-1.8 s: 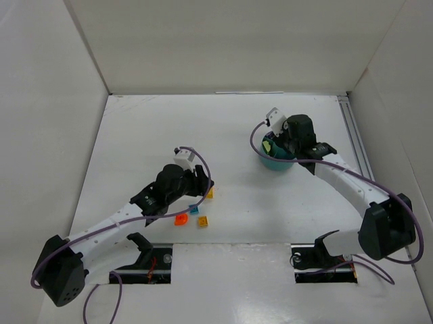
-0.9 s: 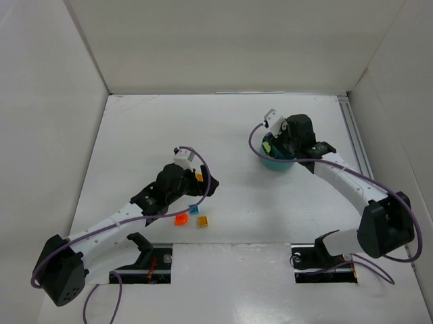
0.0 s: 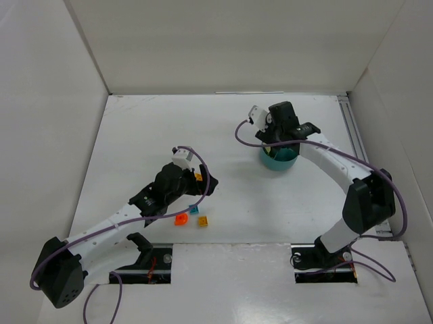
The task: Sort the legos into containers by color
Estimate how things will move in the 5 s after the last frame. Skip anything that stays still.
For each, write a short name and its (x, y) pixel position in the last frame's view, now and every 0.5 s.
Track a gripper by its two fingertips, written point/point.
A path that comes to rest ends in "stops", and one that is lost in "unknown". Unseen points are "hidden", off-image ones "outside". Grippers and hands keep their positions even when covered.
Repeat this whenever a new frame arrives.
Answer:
teal lego brick: hidden hidden (285, 129) (282, 129) (280, 133) (281, 138) (280, 144) stops
robot's left gripper: (196, 177)/(217, 181) (195, 177)/(216, 180) (194, 177)/(215, 180) (194, 177)/(215, 180) (195, 177)/(217, 179) (196, 175)/(217, 178) (188, 168)/(210, 163) (187, 176)/(208, 168) (193, 181)/(210, 171) (197, 178)/(204, 175) (224, 160)/(231, 158)
robot's right gripper: (274, 141)/(281, 129) (276, 140)/(280, 133) (282, 133)/(288, 126) (279, 130)/(285, 123) (278, 138)/(283, 130) (278, 143)/(286, 131) (294, 139)/(314, 124) (311, 151)/(335, 142) (313, 153)/(338, 145) (315, 155)/(340, 147) (322, 158)/(349, 153)

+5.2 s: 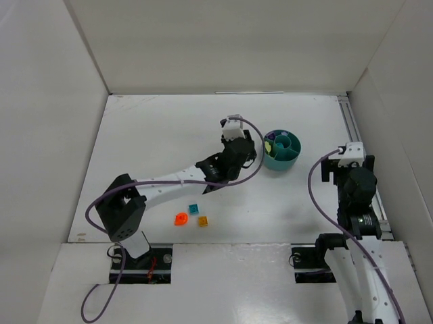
robot's left gripper: (244, 142)/(252, 142) (280, 144)/(288, 145) (280, 141)/(288, 142) (278, 144)/(285, 144) (275, 147)/(284, 147) (270, 149)/(289, 148) (247, 128)/(274, 127) (192, 167)/(215, 159) (166, 193)/(185, 179) stops
robot's right gripper: (330, 161)/(358, 161) (334, 167)/(363, 169) (332, 168)/(361, 170) (332, 168)/(360, 170) (331, 170)/(359, 171) (331, 170)/(359, 171) (324, 169)/(351, 167) (261, 188)/(276, 168) (214, 231)/(212, 206) (202, 233)/(198, 211) (201, 221)/(199, 213)

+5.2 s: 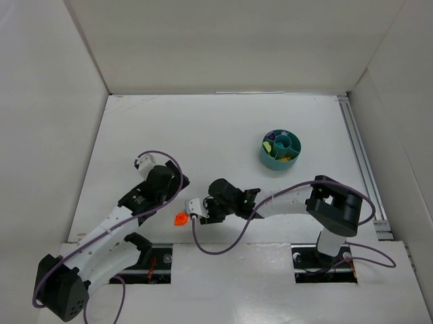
robot's left gripper: (167, 192)/(186, 178) (168, 190)/(188, 177) (170, 191)/(190, 179) (170, 191)/(190, 179) (172, 192)/(192, 180) (178, 208)/(198, 200) (191, 209)/(204, 206) (198, 208)/(206, 206) (238, 154)/(246, 154) (276, 130)/(284, 131) (281, 133)/(294, 136)
robot's right gripper: (204, 219)/(202, 210) (257, 168)/(261, 161) (289, 156)/(297, 152) (287, 154)/(295, 151) (284, 153)/(301, 145) (288, 156)/(308, 146) (291, 159)/(311, 150) (297, 160)/(317, 152) (317, 164)/(344, 161) (323, 170)/(350, 169) (323, 171)/(349, 171)

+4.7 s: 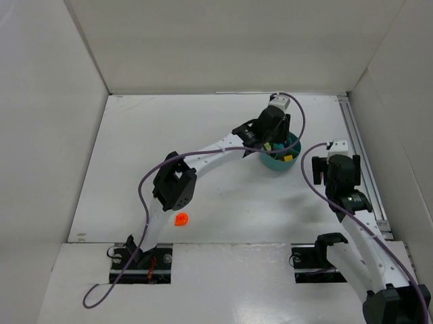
round orange lego piece: (181, 219) (181, 219) (181, 219) (181, 219) (181, 219) (181, 218) (179, 217) (199, 197) (233, 162) (289, 137) (290, 136)
robot's left gripper: (281, 133)/(288, 135) (280, 133)/(294, 136) (208, 141)/(233, 138) (158, 180)/(179, 166) (158, 182)/(177, 166) (157, 183)/(176, 167) (158, 183)/(177, 167) (158, 182)/(178, 167) (159, 181)/(179, 165) (166, 177)/(186, 164) (167, 169)/(188, 157)
robot's right gripper: (323, 171)/(350, 170) (322, 171)/(348, 170) (269, 173)/(284, 153) (197, 224)/(189, 202) (183, 229)/(175, 211) (184, 226)/(177, 211) (181, 222)/(176, 214) (182, 211)/(179, 203) (225, 172)/(226, 164) (289, 141)/(295, 136) (290, 139)/(295, 135)

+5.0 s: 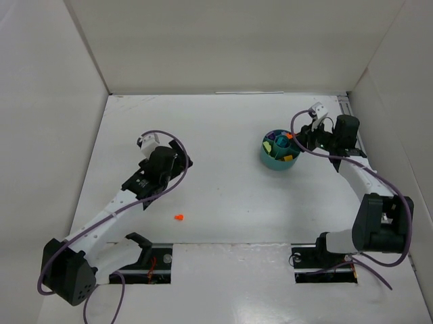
round orange lego piece: (290, 136) (292, 138) (294, 146) stops
robot's left gripper: (167, 169)/(188, 157) (169, 169)/(190, 158) (169, 169)/(190, 158) (167, 195)/(186, 183) (178, 218)/(189, 212) (180, 221)/(191, 215) (183, 217)/(189, 213) (181, 219)/(187, 214) (182, 215)/(185, 212) (214, 183)/(218, 182) (289, 133)/(292, 134)
robot's right gripper: (290, 139)/(295, 135) (290, 140)/(295, 138) (289, 140)/(299, 135) (299, 137)/(320, 126) (307, 152)/(329, 143) (308, 154)/(331, 144) (308, 155)/(330, 145) (307, 156)/(329, 146) (307, 156)/(328, 146) (320, 157)/(345, 150) (352, 159)/(384, 163)

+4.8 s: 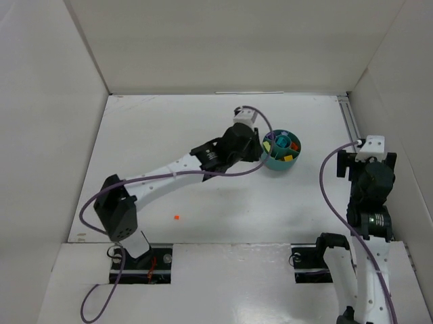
robot's left gripper: (258, 149)/(262, 150) (301, 130)/(304, 131) (295, 128)/(298, 130) (296, 131)/(299, 133) (292, 134)/(299, 137) (258, 108)/(279, 112) (166, 164)/(189, 152) (154, 185)/(174, 168) (154, 188)/(174, 171) (152, 187)/(170, 169) (152, 188)/(170, 169)
robot's right gripper: (349, 157)/(380, 160) (349, 161)/(379, 164) (347, 161)/(377, 163) (346, 161)/(377, 163) (346, 162)/(376, 163) (315, 155)/(339, 143) (225, 195)/(228, 171) (187, 208)/(185, 195) (180, 221)/(177, 209) (174, 220)/(173, 212) (175, 221)/(174, 214)

